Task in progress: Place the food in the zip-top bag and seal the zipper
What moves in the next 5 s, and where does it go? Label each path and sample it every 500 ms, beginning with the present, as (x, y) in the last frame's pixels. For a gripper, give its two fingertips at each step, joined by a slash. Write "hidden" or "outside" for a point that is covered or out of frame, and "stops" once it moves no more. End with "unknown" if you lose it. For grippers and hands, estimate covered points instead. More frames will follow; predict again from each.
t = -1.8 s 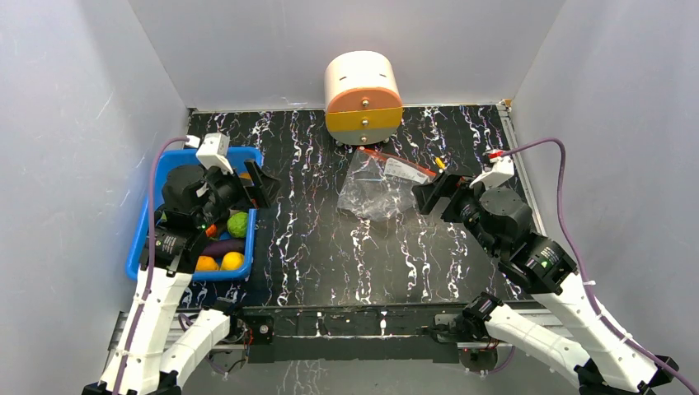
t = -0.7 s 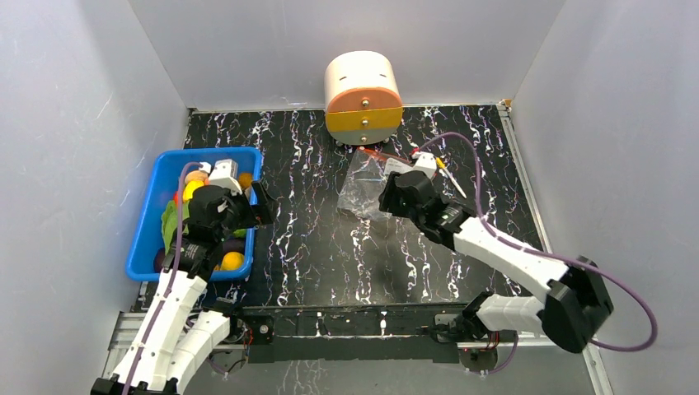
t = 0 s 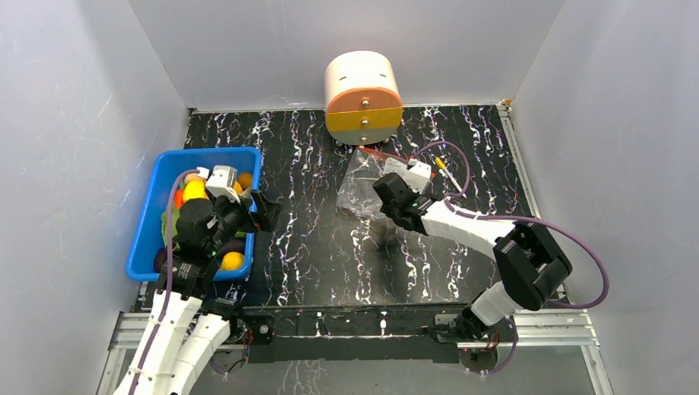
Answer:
clear zip-top bag with orange zipper: (381, 184) (382, 192) (358, 210) (357, 211) (362, 208) (352, 207) (348, 200) (349, 205) (351, 212) (357, 215) (371, 201)
robot's left gripper: (254, 200)/(283, 203) (277, 206)/(298, 216) (294, 192)/(311, 206) (333, 208)/(345, 228) (357, 205)/(370, 227) (371, 223)/(371, 223) (350, 204)/(350, 204) (346, 219)/(346, 219) (341, 223)/(341, 223) (338, 221)/(338, 221) (311, 195)/(330, 207)
robot's right gripper: (391, 205)/(398, 208) (402, 203)/(402, 203) (384, 201)/(384, 201) (374, 191)/(374, 191) (380, 182)/(380, 182) (387, 184)/(388, 185) (398, 200)/(412, 198) (384, 219)/(394, 202) (381, 225)/(389, 208) (393, 228)/(393, 225) (397, 218)/(397, 218)

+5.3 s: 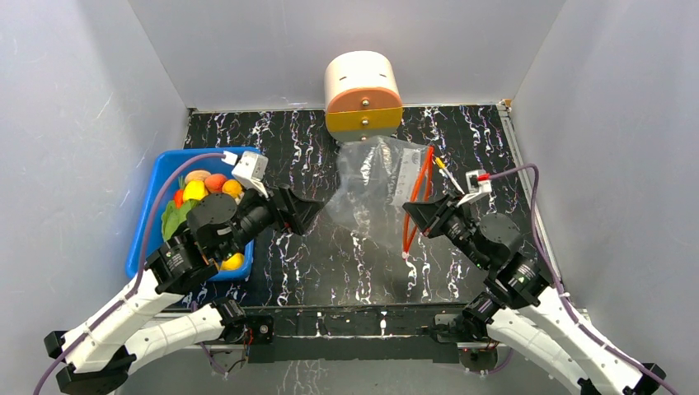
clear zip-top bag with orange zipper: (382, 191) (387, 210) (370, 207) (365, 207) (369, 207) (369, 205) (373, 208) (389, 209) (394, 205) stops
robot's left gripper: (299, 193)/(323, 201) (328, 210)/(348, 222) (349, 212)/(368, 224) (359, 216)/(369, 223) (360, 217)/(360, 217) (356, 213)/(356, 213) (354, 216)/(354, 216) (353, 204)/(368, 210) (374, 191)/(393, 207) (380, 193)/(380, 193) (363, 185)/(363, 185)
robot's right gripper: (404, 204)/(404, 204) (383, 208)/(383, 208) (373, 197)/(373, 197) (370, 199)/(370, 199) (374, 194)/(380, 200) (397, 200)/(404, 210) (408, 214)/(408, 214) (420, 203)/(420, 203) (412, 198)/(412, 198) (411, 201)/(411, 201) (436, 202)/(436, 202)

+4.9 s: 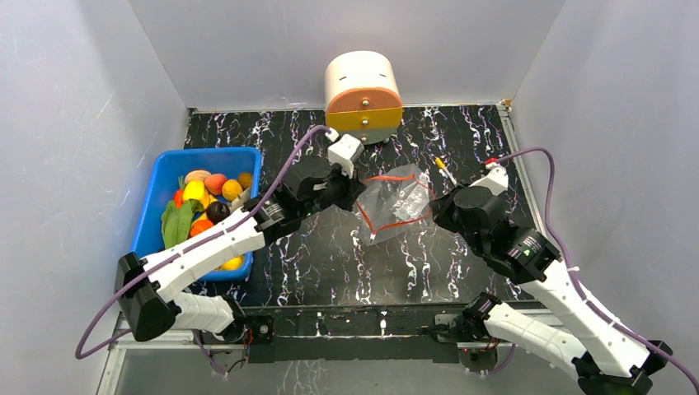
clear zip-top bag with orange zipper: (393, 203) (401, 207) (434, 205) (431, 219) (423, 223) (417, 220) (416, 220) (417, 221) (417, 223) (414, 224) (402, 223)
dark purple plum: (217, 212) (217, 212) (217, 212) hidden hidden hidden hidden hidden hidden hidden (244, 180)
robot's left gripper: (366, 185)/(366, 185) (354, 197)/(367, 204) (337, 201)/(365, 212) (296, 196)/(326, 198) (243, 195)/(272, 186) (212, 209)/(234, 195) (205, 214)/(228, 202) (208, 218)/(230, 208) (212, 211)/(230, 204) (212, 192)/(230, 184) (250, 188)/(264, 182)
robot's right gripper: (432, 203)/(432, 203) (431, 199)/(431, 199) (459, 189)/(459, 189) (429, 196)/(429, 196) (401, 204)/(401, 204) (397, 204)/(397, 204) (398, 204)/(398, 204) (399, 204)/(399, 204) (399, 206)/(399, 206) (395, 207)/(395, 207) (381, 202)/(381, 202)

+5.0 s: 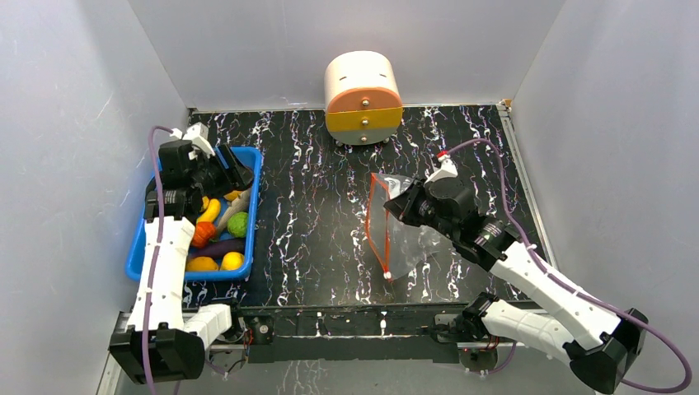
clear zip-top bag with orange zipper: (403, 223) (394, 224) (383, 221) (374, 219) (368, 217) (361, 213) (361, 221) (361, 209) (357, 218) stops
dark purple plum: (242, 179) (271, 195) (293, 199) (318, 206) (332, 213) (329, 215) (332, 218) (337, 226) (345, 240) (355, 248) (365, 243)
robot's left gripper: (235, 181)/(251, 175) (267, 196)/(278, 191) (287, 198)/(293, 195) (326, 210)/(331, 207) (332, 223)/(340, 220) (323, 216)/(336, 213) (326, 216)/(336, 213) (334, 230)/(343, 225) (329, 229)/(341, 223) (317, 222)/(332, 218) (319, 227)/(329, 225)
robot's right gripper: (387, 204)/(387, 204) (371, 203)/(371, 203) (359, 198)/(359, 198) (352, 195)/(352, 195) (345, 198)/(345, 198) (342, 204)/(342, 204) (345, 201)/(345, 201) (342, 199)/(342, 199) (343, 208)/(343, 208) stops

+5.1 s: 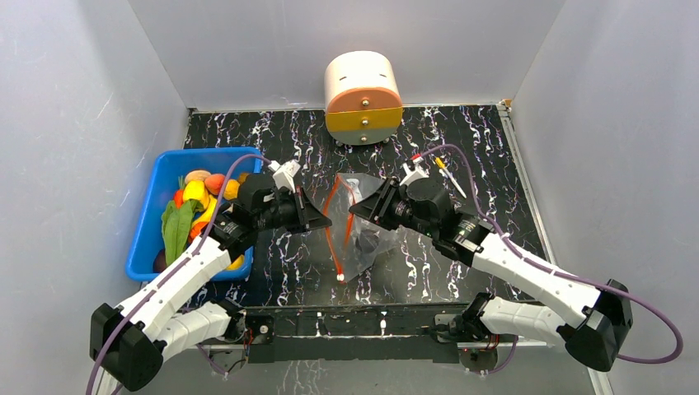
clear zip-top bag with orange zipper: (359, 223) (353, 220) (350, 216) (352, 210) (373, 205) (383, 203) (383, 207) (371, 205) stops
dark purple plum: (367, 242) (364, 249) (362, 251) (363, 246) (394, 235) (398, 241) (397, 243) (388, 241) stops
robot's left gripper: (332, 222)/(332, 222) (337, 214)/(337, 214) (340, 212)/(340, 212) (339, 209)/(339, 209) (341, 208)/(341, 208) (351, 205)/(355, 203) (317, 200)/(338, 197) (265, 197)/(286, 192) (226, 207)/(245, 197) (224, 224)/(242, 212) (226, 231)/(247, 218)
robot's right gripper: (352, 208)/(356, 211) (349, 217)/(360, 220) (340, 212)/(350, 213) (375, 201)/(375, 201) (405, 187)/(405, 187) (416, 189)/(416, 189) (394, 201)/(394, 201) (376, 199)/(376, 199) stops

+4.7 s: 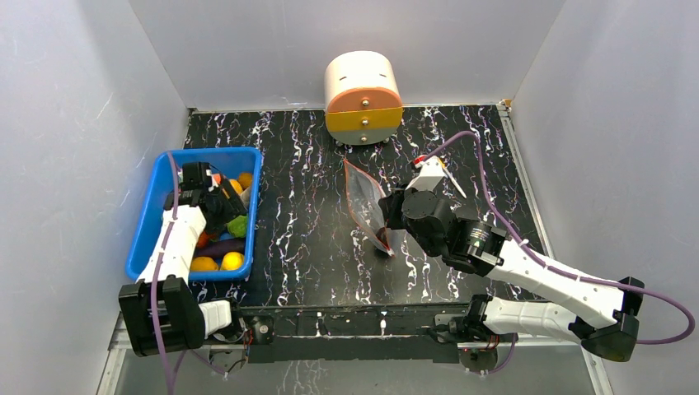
clear zip-top bag with orange zipper: (372, 207) (372, 207) (372, 207) (371, 208) (368, 208) (366, 208) (361, 207) (354, 204) (355, 203) (358, 207) (357, 210)
dark purple plum: (387, 240) (387, 240) (387, 240) (387, 240) (385, 240) (383, 241) (376, 242) (362, 242) (361, 242) (371, 244) (374, 245)
bumpy green round fruit: (238, 225) (239, 226) (239, 226) (239, 221) (237, 205) (255, 192) (278, 184) (318, 194) (346, 194) (346, 197) (348, 206)
robot's left gripper: (226, 226)/(244, 215) (227, 231)/(247, 218) (233, 229)/(248, 219) (231, 223)/(246, 214) (220, 200)/(236, 191) (237, 187)/(252, 180) (274, 191)/(283, 185) (317, 196)/(323, 192) (344, 195)/(349, 191) (332, 200)/(343, 196) (330, 199)/(346, 194)
robot's right gripper: (381, 201)/(381, 201) (381, 201)/(381, 201) (381, 201)/(381, 201) (380, 202)/(380, 202) (378, 204)/(378, 204) (375, 204)/(375, 204) (365, 197)/(365, 197) stops

